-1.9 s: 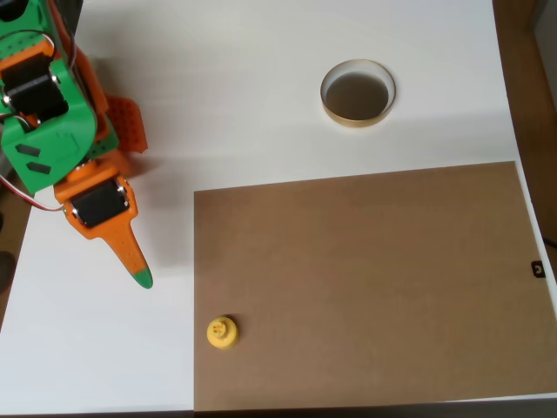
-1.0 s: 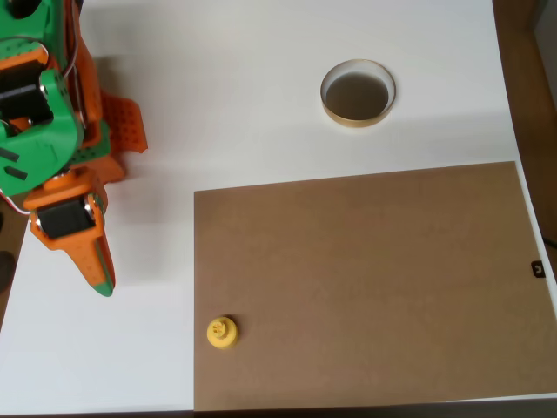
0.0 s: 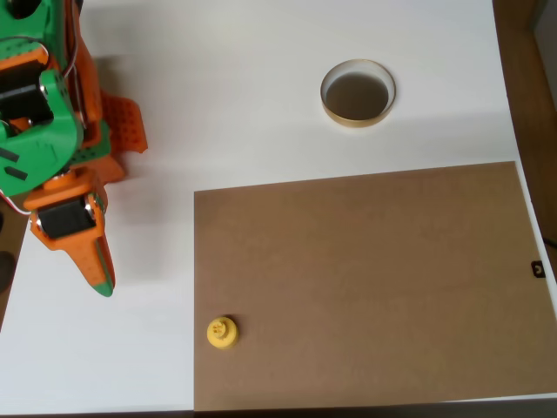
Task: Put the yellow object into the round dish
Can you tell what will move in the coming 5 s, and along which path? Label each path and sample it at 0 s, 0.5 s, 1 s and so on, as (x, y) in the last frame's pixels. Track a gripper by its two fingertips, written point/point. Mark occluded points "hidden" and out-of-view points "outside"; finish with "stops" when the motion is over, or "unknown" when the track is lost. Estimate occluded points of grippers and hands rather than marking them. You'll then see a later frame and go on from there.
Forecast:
gripper: (111, 293)/(111, 293) (111, 293)/(111, 293) (111, 293)/(111, 293) (111, 294)/(111, 296) (113, 292)/(113, 303) (125, 289)/(127, 299) (145, 278)/(152, 289) (164, 282)/(176, 297) (180, 299)/(198, 321) (198, 309)/(221, 336) (212, 329)/(237, 359)

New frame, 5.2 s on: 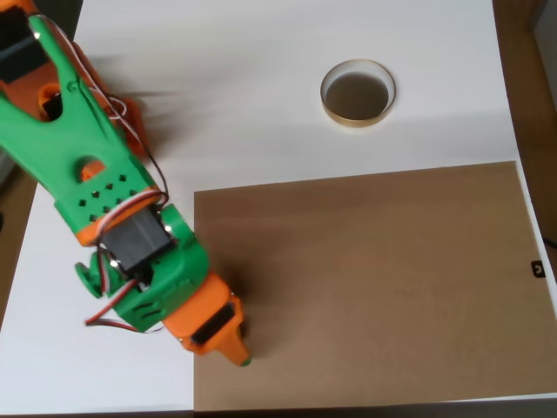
small yellow knobbed cylinder: hidden hidden hidden hidden (218, 298) (228, 225) (249, 164) (273, 127) (299, 107) (319, 97) (336, 79)
gripper: (214, 327)/(240, 357) (213, 325)/(233, 349) (216, 328)/(230, 345) (215, 324)/(226, 337) (219, 295)/(231, 306) (226, 226)/(242, 230) (251, 167)/(268, 165) (264, 139)/(282, 134) (295, 114)/(312, 107) (311, 105)/(326, 99) (329, 90)/(344, 83)

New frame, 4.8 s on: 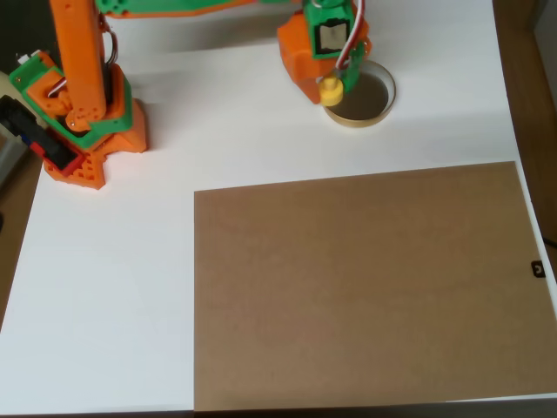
small yellow knobbed cylinder: (331, 91) (344, 62) (355, 77) (354, 81) stops
gripper: (321, 100)/(337, 93) (335, 75)/(350, 67) (346, 88)/(360, 80) (347, 89)/(366, 80) (343, 95)/(384, 76) (327, 109)/(376, 89) (288, 172)/(342, 167) (234, 241)/(278, 257) (189, 295)/(218, 327) (177, 294)/(204, 329) (170, 282)/(195, 312)

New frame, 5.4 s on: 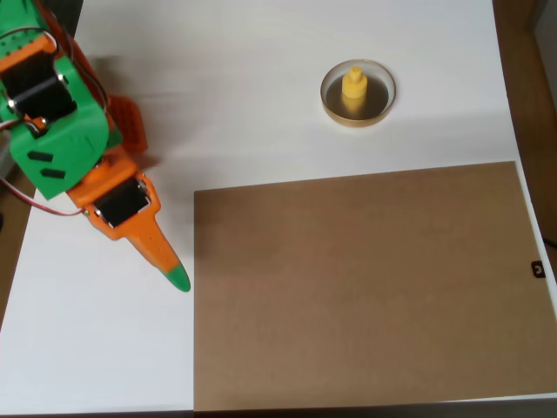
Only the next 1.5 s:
gripper: (164, 273)/(186, 294) (155, 276)/(171, 298) (155, 274)/(168, 294) (141, 282)/(145, 296)

